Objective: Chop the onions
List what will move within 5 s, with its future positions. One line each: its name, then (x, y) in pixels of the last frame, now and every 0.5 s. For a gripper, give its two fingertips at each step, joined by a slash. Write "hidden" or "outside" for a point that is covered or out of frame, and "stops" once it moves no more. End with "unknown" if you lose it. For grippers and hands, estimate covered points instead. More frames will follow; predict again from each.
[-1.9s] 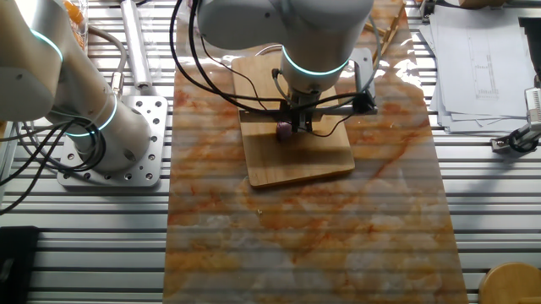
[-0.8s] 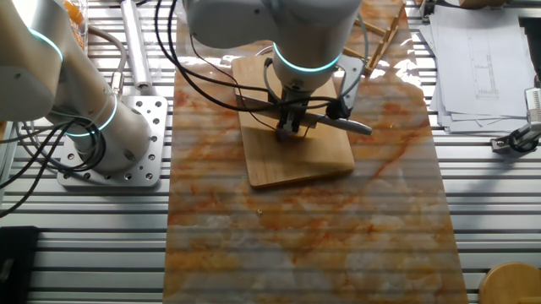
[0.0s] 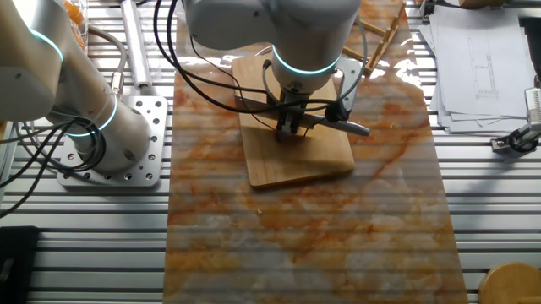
steel kitchen knife: (299, 117) (299, 118) (299, 116) (299, 112) (299, 110) (299, 108) (299, 108) (298, 108) (297, 106) (298, 109) (298, 112)

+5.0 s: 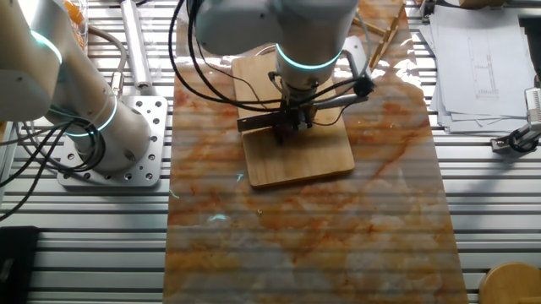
steel kitchen knife: (298, 112) (300, 115) (298, 112) (298, 115) (300, 118) (302, 119) (301, 120) (300, 122) stops
gripper: (293, 121)/(293, 121) (293, 122)/(293, 123) (290, 121)/(290, 121) (291, 123)/(291, 123) (292, 127)/(293, 127) (293, 127)/(293, 128) (290, 125)/(290, 125) (292, 129)/(292, 130) stops

